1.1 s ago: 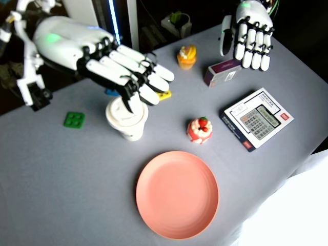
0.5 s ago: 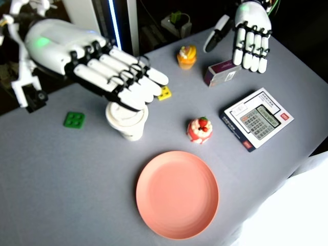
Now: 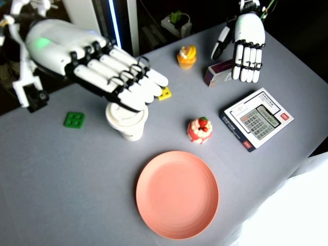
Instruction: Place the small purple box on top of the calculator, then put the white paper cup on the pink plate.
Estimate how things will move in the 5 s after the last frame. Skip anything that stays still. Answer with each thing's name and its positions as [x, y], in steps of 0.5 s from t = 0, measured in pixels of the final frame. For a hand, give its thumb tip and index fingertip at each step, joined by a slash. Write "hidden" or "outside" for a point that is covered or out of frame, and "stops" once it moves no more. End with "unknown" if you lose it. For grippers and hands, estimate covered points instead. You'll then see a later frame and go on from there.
small purple box: [223, 73] [223, 73] [241, 78] [259, 83] [268, 92] [263, 106] stops
white paper cup: [128, 117] [128, 117] [128, 117] [128, 117] [128, 117] [128, 117] [128, 117] [128, 117] [128, 117] [131, 119] [148, 133]
left robot hand: [140, 83]/[166, 84] [139, 84]/[165, 86] [139, 85]/[164, 87] [139, 85]/[164, 88] [138, 86]/[163, 89] [138, 87]/[162, 91] [137, 88]/[161, 89] [139, 101]/[160, 109] [141, 106]/[164, 124] [141, 112]/[158, 127] [159, 120]/[177, 134]
right robot hand: [213, 58]/[235, 78] [217, 65]/[230, 88] [233, 73]/[247, 91] [250, 81]/[265, 95] [256, 89]/[279, 103] [247, 98]/[288, 120] [253, 78]/[308, 84] [261, 69]/[306, 60] [260, 68]/[306, 59] [261, 68]/[305, 63] [261, 66]/[304, 64]

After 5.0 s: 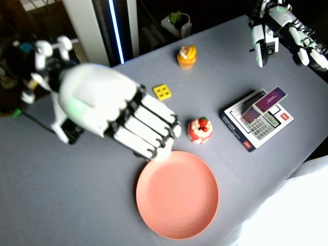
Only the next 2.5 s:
white paper cup: [148, 133] [158, 149] [169, 165] [175, 175] stops
left robot hand: [159, 120]/[177, 134] [165, 135]/[192, 164] [172, 149]/[208, 194] [178, 155]/[218, 208] [178, 139]/[220, 187] [174, 99]/[211, 130]

